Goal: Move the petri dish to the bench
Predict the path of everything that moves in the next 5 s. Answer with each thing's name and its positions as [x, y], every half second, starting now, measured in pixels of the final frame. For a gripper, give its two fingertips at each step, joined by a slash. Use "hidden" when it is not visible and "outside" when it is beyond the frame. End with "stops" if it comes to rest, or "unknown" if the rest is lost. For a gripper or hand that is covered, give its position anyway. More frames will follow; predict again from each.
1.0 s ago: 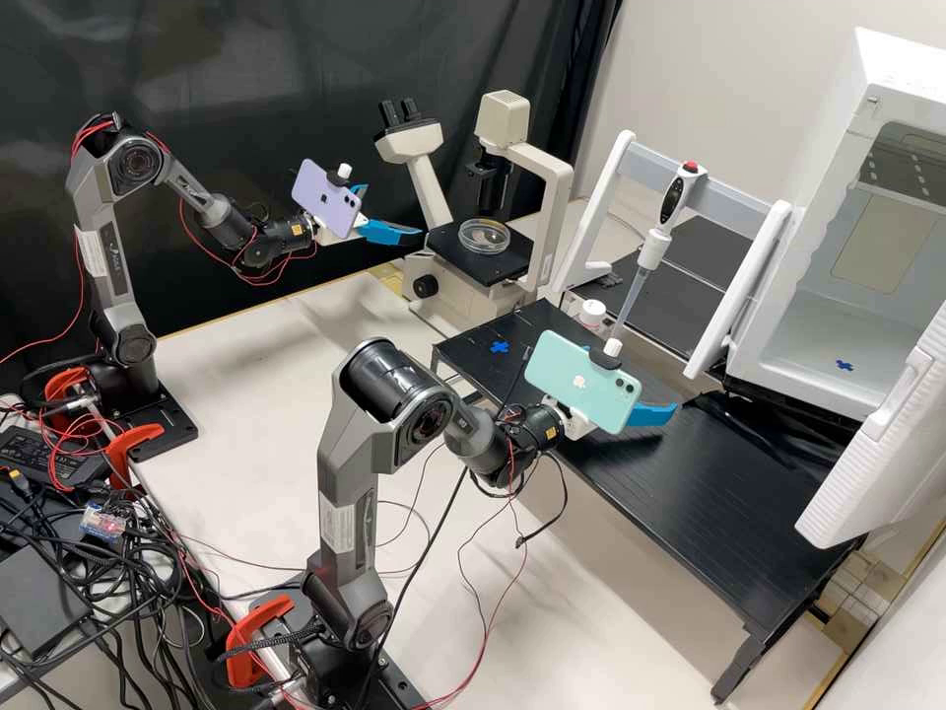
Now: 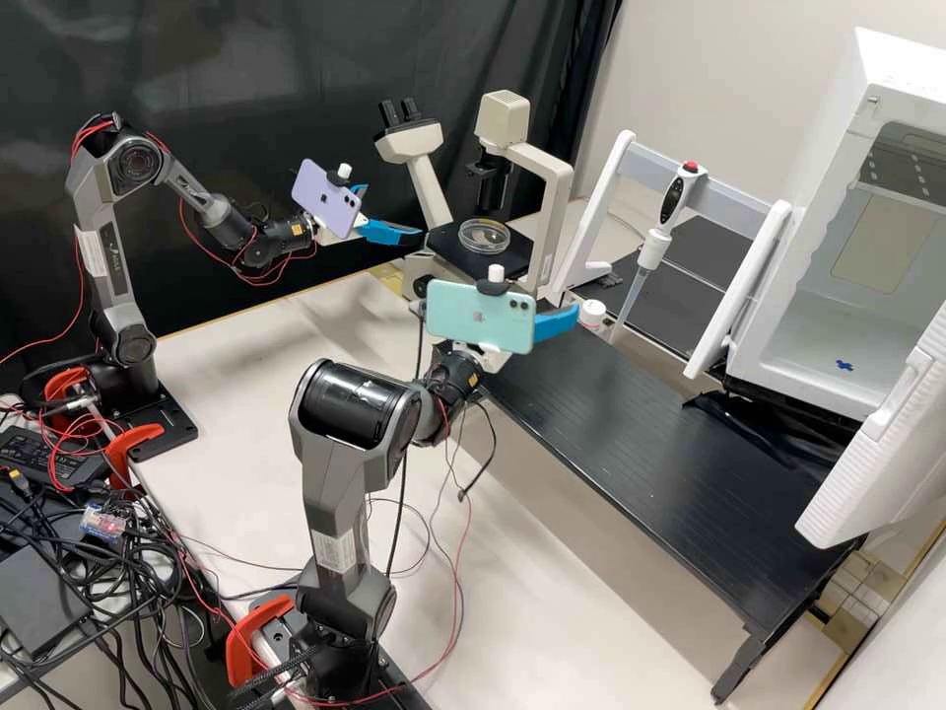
clear petri dish: [485, 235] [485, 235] [485, 235] [485, 235] [485, 235] [485, 235] [485, 235] [485, 238] [488, 251] [486, 280] [494, 299]
robot's right gripper: [578, 311]/[484, 285] [525, 241]/[432, 234] [534, 222]/[447, 205] [530, 245]/[449, 221] [508, 249]/[471, 238] [506, 251]/[469, 241] [505, 253]/[469, 243] [503, 264]/[467, 253] [510, 269]/[472, 258] [509, 282]/[468, 270] [527, 317]/[484, 303]

